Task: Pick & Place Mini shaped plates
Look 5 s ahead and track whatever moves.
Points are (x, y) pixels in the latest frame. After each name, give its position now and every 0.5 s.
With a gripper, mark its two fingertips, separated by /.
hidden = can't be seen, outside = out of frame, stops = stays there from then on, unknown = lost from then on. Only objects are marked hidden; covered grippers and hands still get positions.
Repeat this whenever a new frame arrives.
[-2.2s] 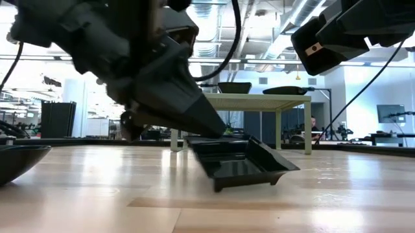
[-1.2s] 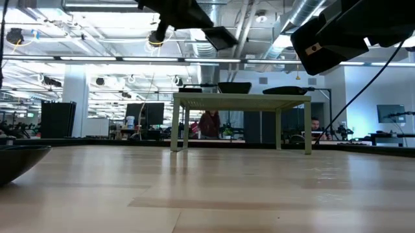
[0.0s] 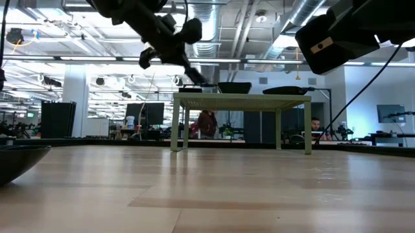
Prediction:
shallow black square plate: (196, 77) (191, 82) (189, 85) (190, 87) stops
robot's left gripper: (190, 64)/(190, 64) (185, 67)/(185, 67) (199, 63)/(199, 63) (201, 78)/(201, 78) (196, 82)/(197, 82) (212, 61)/(212, 61) outside outside (83, 67)/(83, 54) (10, 127)/(8, 120) (4, 150)/(2, 145)
robot's right gripper: (356, 21)/(336, 33) (337, 29)/(320, 40) (317, 38)/(304, 47) (317, 37)/(304, 46) (317, 38)/(304, 47) (311, 41)/(299, 49) (318, 59)/(305, 66) (307, 11)/(294, 23) outside outside outside/(274, 7)

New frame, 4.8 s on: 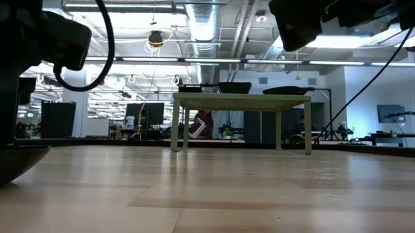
black oval dish: (3, 165) (6, 165) (23, 155) (82, 115) (163, 58) (170, 44) (177, 31) (183, 28) (195, 45) (238, 72) (277, 50)
robot's left gripper: (4, 143)/(2, 137) (2, 159)/(0, 153) (5, 176)/(4, 172) (107, 114)/(107, 113) (155, 91)/(155, 90) (186, 58)/(186, 57) (184, 54)/(184, 53) (183, 53)/(183, 52) (193, 70)/(197, 59) (198, 76)/(203, 63) (201, 67)/(204, 56)
robot's right gripper: outside/(274, 7) outside/(276, 12) outside/(277, 12) outside/(275, 6) outside outside/(223, 1) (218, 24)/(195, 25) (211, 21)/(202, 22) (210, 26)/(209, 27) (256, 72)/(255, 72) (281, 43)/(281, 43)

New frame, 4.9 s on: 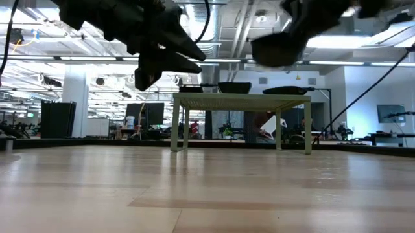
black oval dish: (276, 50) (283, 49) (285, 76) (288, 84) (288, 87) (287, 91) stops
robot's left gripper: (201, 70)/(204, 60) (203, 58)/(206, 47) (205, 56)/(208, 45) (205, 41)/(206, 28) (204, 40)/(206, 28) (203, 36)/(204, 23) (197, 35)/(199, 21) (117, 105)/(121, 93) (8, 89)/outside outside outside
robot's right gripper: (285, 55)/(285, 55) (277, 45)/(277, 45) (276, 75)/(276, 74) (280, 86)/(280, 86) (278, 81)/(281, 79) (284, 16)/(284, 18) (306, 52)/(305, 51) outside (305, 1)/(291, 8) (290, 13)/(279, 18) (284, 14)/(274, 18)

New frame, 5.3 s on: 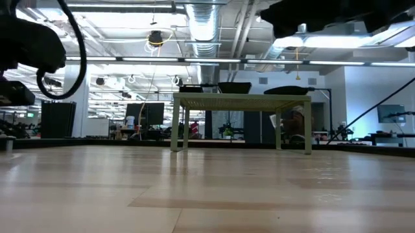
deep black square dish: hidden (114, 109) (148, 100) (163, 106) (173, 115) (202, 104) (231, 61) (234, 67) (235, 82) (235, 87) (235, 87)
robot's left gripper: outside (110, 107)/(110, 107) (143, 104)/(143, 104) (148, 101)/(148, 101) (155, 101)/(156, 100) (159, 102)/(162, 97) (170, 92)/(171, 89) (178, 77)/(178, 75) (178, 77)/(178, 75) (181, 58)/(181, 56) outside
robot's right gripper: (271, 10)/(263, 14) (250, 24)/(242, 26) (188, 48)/(179, 46) (165, 88)/(162, 84) (174, 104)/(174, 104) (196, 107)/(196, 107) (227, 35)/(227, 35) (230, 64)/(230, 64) (233, 73)/(233, 72) (240, 37)/(240, 36) outside

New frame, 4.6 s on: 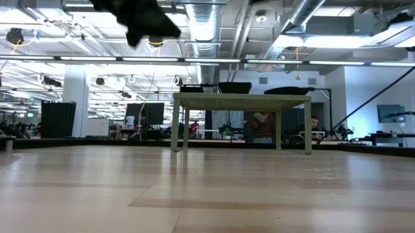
robot's left gripper: (181, 41)/(181, 39) outside (96, 9)/(96, 8) (100, 23)/(99, 23) (105, 39)/(105, 39) (106, 48)/(106, 48) stops
robot's right gripper: (248, 13)/(248, 12) (314, 7)/(312, 9) (324, 36)/(322, 38) (331, 42)/(329, 45) (327, 47)/(325, 49) stops

